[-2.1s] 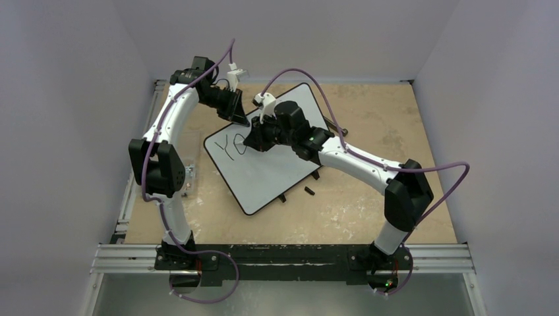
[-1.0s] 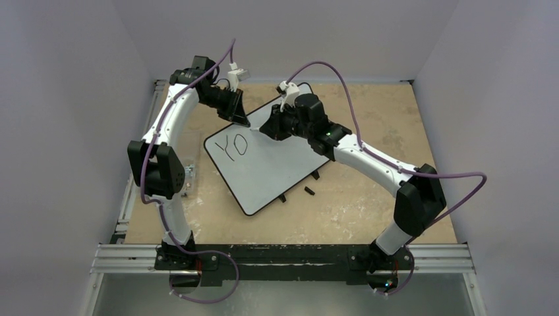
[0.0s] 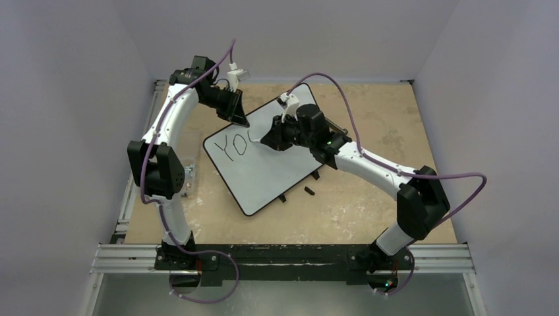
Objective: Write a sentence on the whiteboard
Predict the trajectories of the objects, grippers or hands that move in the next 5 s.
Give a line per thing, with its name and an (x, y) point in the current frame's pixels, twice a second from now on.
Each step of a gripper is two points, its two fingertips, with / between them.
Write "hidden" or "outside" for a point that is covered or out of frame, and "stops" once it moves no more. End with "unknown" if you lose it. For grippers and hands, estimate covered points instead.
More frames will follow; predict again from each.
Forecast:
white marker pen: (262, 141) (265, 138) (265, 128) (268, 132) (273, 133) (282, 122) (286, 109) (281, 114) (282, 125) (285, 124) (289, 120)
robot's right gripper: (263, 140)/(263, 140) (268, 138)/(268, 138) (266, 125)/(267, 124) (269, 132)/(270, 131) (273, 136)/(274, 136) (283, 121)/(283, 121) (286, 109)/(286, 109) (282, 113)/(282, 113) (282, 123)/(282, 123) (287, 128)/(288, 128) (290, 120)/(291, 120)

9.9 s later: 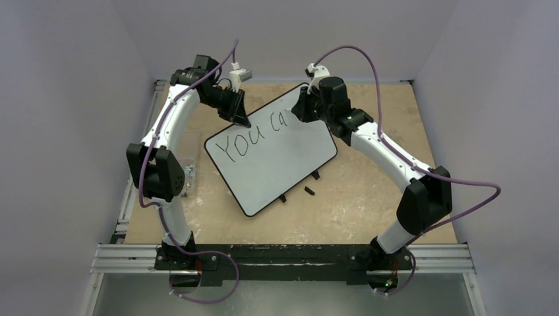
white marker pen: (293, 110) (294, 111) (295, 113) (296, 111) (299, 111) (302, 117) (306, 114) (301, 132) (285, 150) (267, 170) (262, 178)
robot's right gripper: (294, 109)/(295, 109) (298, 119)/(298, 119) (297, 117)/(298, 117) (295, 109)/(296, 109) (299, 108)/(300, 108) (301, 116)/(302, 116) (306, 114)/(306, 114) (303, 133)/(303, 133) (285, 150)/(286, 149) (266, 170)/(266, 170) (262, 178)/(263, 177)

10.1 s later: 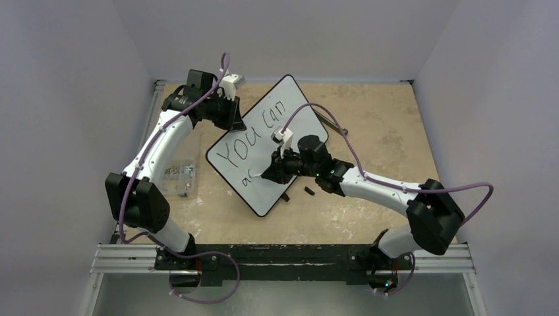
white marker pen: (263, 175) (263, 171) (264, 164) (263, 165) (266, 172) (266, 173) (264, 166) (266, 165) (272, 169) (277, 165) (283, 153)
robot's right gripper: (263, 175)/(263, 175) (266, 173)/(266, 172) (265, 164)/(265, 163) (260, 161)/(261, 160) (268, 175)/(269, 175) (267, 172)/(267, 172) (263, 166)/(264, 166) (266, 162)/(266, 162) (271, 169)/(272, 169) (276, 165)/(276, 164) (285, 149)/(286, 149)

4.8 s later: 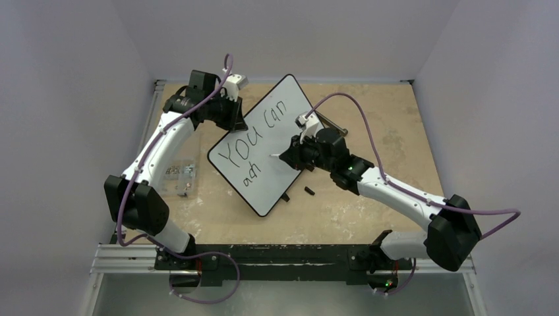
white marker pen: (281, 156) (286, 148) (283, 152) (278, 159) (273, 160) (271, 158) (273, 163) (275, 165) (271, 157) stops
robot's right gripper: (281, 156)/(282, 155) (286, 147)/(287, 147) (283, 150)/(283, 150) (278, 158)/(279, 158) (274, 162)/(274, 161) (271, 158)/(271, 157) (273, 162)/(273, 162) (275, 166)/(276, 166) (273, 158)/(273, 158) stops

